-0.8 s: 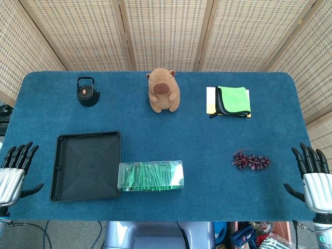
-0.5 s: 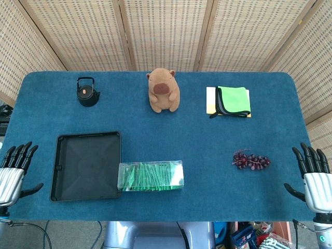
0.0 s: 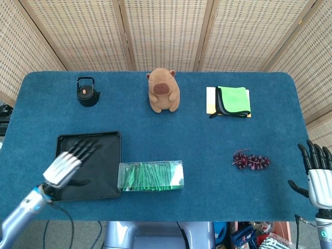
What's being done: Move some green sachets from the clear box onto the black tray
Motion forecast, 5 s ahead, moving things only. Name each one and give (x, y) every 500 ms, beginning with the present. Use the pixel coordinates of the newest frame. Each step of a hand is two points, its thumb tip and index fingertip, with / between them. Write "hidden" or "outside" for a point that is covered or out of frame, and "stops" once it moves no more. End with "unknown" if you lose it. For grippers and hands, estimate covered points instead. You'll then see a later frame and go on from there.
clear plastic box with hinged lid: (151, 176) (151, 176) (151, 175) (151, 174) (152, 170) (152, 165) (152, 162) stops
left robot hand: (90, 181)/(99, 146) (123, 191)/(148, 160) (133, 190)/(156, 158) (137, 181)/(157, 150) (137, 162)/(152, 130) (134, 150)/(145, 118) (130, 150)/(140, 124) (130, 169)/(142, 156) (129, 173)/(141, 162) stops

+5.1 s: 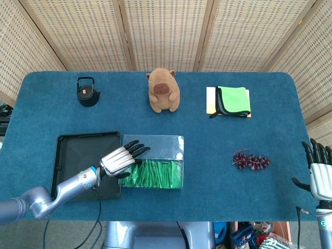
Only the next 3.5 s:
small bunch of green sachets: (130, 175) (129, 176) (131, 175) (136, 171) (135, 166) (121, 159) (94, 159) (84, 164)
left robot hand: (130, 174)/(140, 164) (131, 172)/(133, 170) (129, 173)/(131, 170) (128, 169)/(130, 166) (123, 166)/(126, 162) (108, 161)/(111, 156) (82, 161)/(84, 157) (68, 167)/(76, 144)
right robot hand: (292, 178)/(302, 142) (292, 178)/(302, 142) (291, 178)/(301, 142) (291, 179)/(301, 143) (290, 179)/(300, 143) (289, 180)/(297, 144) (286, 181)/(293, 145) (285, 181)/(291, 145)

